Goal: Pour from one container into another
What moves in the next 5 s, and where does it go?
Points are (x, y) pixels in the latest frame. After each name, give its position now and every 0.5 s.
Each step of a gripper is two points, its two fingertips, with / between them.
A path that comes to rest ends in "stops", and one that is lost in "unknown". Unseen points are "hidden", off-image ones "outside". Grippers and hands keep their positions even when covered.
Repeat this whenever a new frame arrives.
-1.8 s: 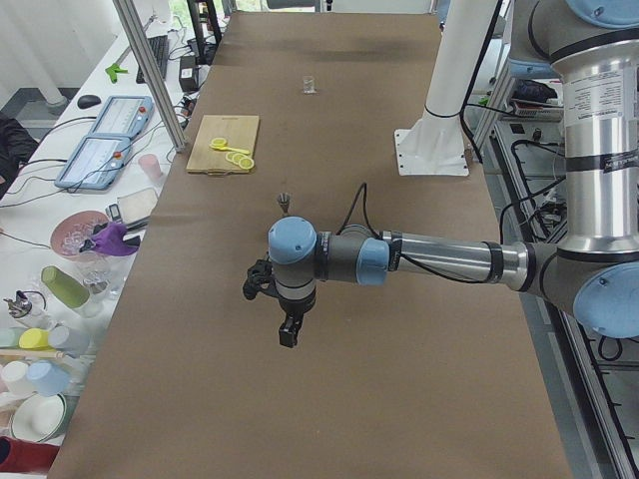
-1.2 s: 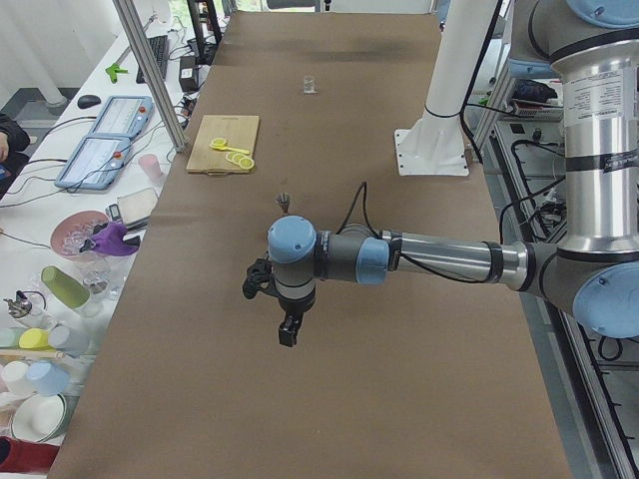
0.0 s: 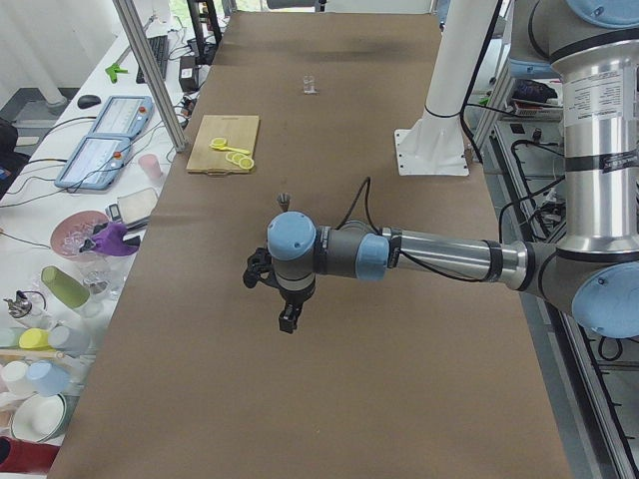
robot's left gripper: (293, 325)/(306, 293) (279, 305)/(294, 273) (267, 286)/(283, 255) (245, 268)/(260, 237) (229, 251)/(247, 224) (229, 228)/(247, 204) (246, 195)/(260, 174) (261, 182)/(273, 162) (276, 198)/(283, 178) (288, 208)/(291, 188) (285, 213)/(287, 193)
robot's right gripper: (323, 13)/(321, 5) (323, 13)/(321, 5) (322, 14)/(320, 6) (318, 17)/(313, 9) (316, 22)/(309, 15) (317, 23)/(308, 18) (318, 36)/(306, 31) (320, 47)/(307, 42) (322, 55)/(310, 49) (322, 68)/(311, 62) (322, 75)/(310, 68)

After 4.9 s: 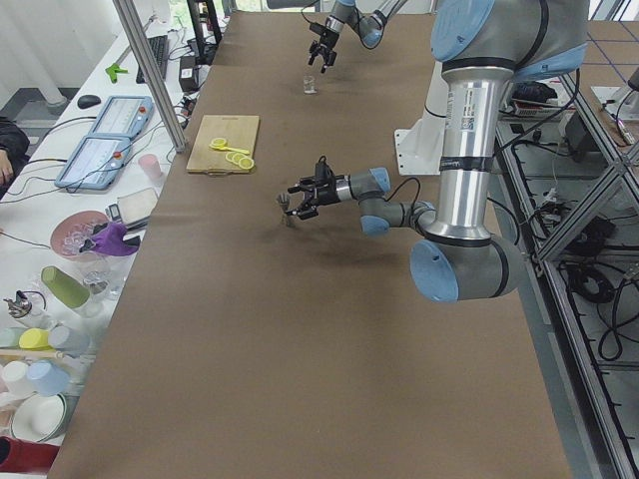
steel double-cone jigger: (285, 210) (285, 210) (285, 210) (285, 210) (285, 210) (285, 210) (285, 209) (285, 209) (285, 209) (285, 203) (285, 190)
robot's left gripper: (286, 213)/(288, 192) (283, 216)/(284, 197) (282, 221)/(283, 201) (280, 219)/(281, 206) (280, 217)/(281, 208) (282, 217)/(283, 208) (283, 217)/(284, 209) (283, 216)/(283, 210) (283, 214)/(283, 210) (282, 211)/(282, 206) (282, 196)/(283, 192)
robot's right gripper: (321, 75)/(310, 67) (321, 80)/(310, 72) (319, 85)/(308, 77) (320, 88)/(307, 81) (319, 87)/(306, 80) (317, 88)/(304, 82) (315, 91)/(302, 83) stops

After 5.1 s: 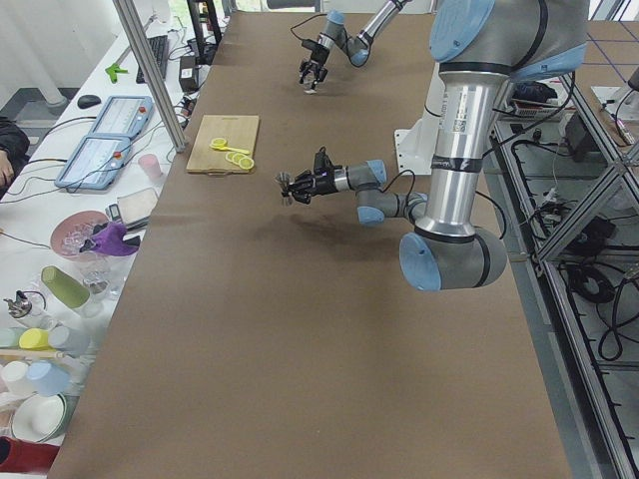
steel double-cone jigger: (285, 189) (290, 179) (298, 160) (304, 140) (300, 128) (301, 121) (304, 114) (306, 108) (309, 105) stops
small clear glass cup: (310, 85) (309, 84) (308, 81) (304, 74) (304, 73) (304, 72) (304, 71) (305, 70) (311, 68) stops
robot's left gripper: (282, 194)/(283, 190) (288, 184)/(290, 181) (295, 166)/(298, 163) (304, 142)/(308, 139) (297, 131)/(302, 130) (297, 125)/(302, 125) (296, 118)/(301, 117) (303, 111)/(308, 110) (307, 108)/(312, 108) stops
robot's right gripper: (312, 91)/(301, 85) (310, 91)/(303, 88) (310, 89)/(303, 86) (306, 81)/(299, 78) (306, 80)/(299, 78) (308, 79)/(299, 77) (307, 80)/(298, 78) (311, 82)/(301, 79) (319, 79)/(309, 76) stops

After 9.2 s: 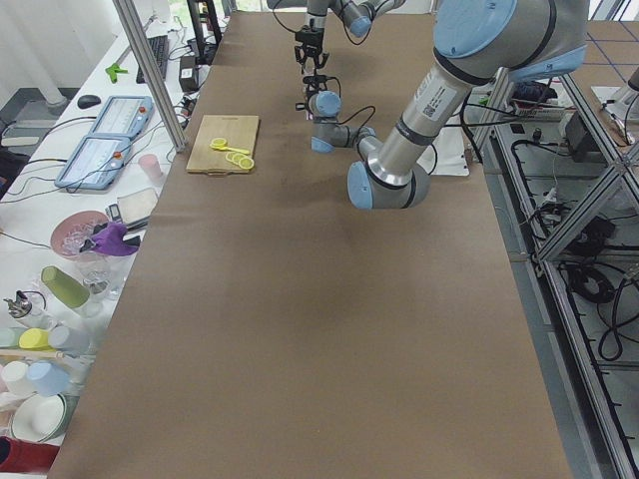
steel double-cone jigger: (309, 105) (304, 115) (299, 125) (292, 137) (282, 152) (281, 169) (285, 187) (290, 205) (292, 218) (293, 224) (293, 224)
robot's left gripper: (306, 106)/(311, 106) (301, 113)/(306, 113) (297, 127)/(302, 126) (290, 141)/(295, 140) (280, 159)/(285, 157) (273, 167)/(277, 165) (277, 186)/(280, 182) (286, 207)/(289, 202) (290, 224)/(292, 219) (290, 230)/(291, 225) (289, 230)/(291, 225)
robot's right gripper: (314, 79)/(304, 77) (319, 75)/(309, 72) (320, 73)/(311, 70) (318, 72)/(309, 70) (321, 70)/(313, 68) stops

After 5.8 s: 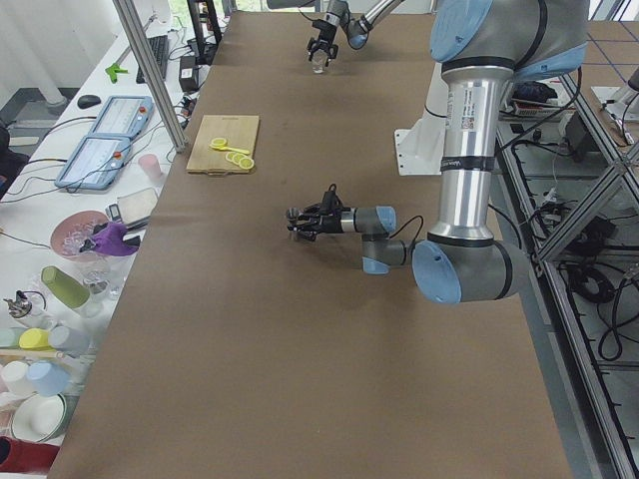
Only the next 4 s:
robot's left gripper: (288, 227)/(291, 219) (288, 231)/(294, 214) (289, 230)/(296, 209) (288, 223)/(296, 203) (284, 219)/(292, 200) (275, 213)/(285, 195) (266, 209)/(278, 195) (255, 209)/(269, 195) (236, 195)/(252, 184)
robot's right gripper: (326, 68)/(311, 63) (327, 66)/(312, 61) (331, 57)/(317, 52) (332, 47)/(320, 42) (332, 42)/(323, 36) (328, 35)/(323, 29) (328, 26)/(327, 19) (336, 18)/(336, 10) (350, 8)/(349, 0)

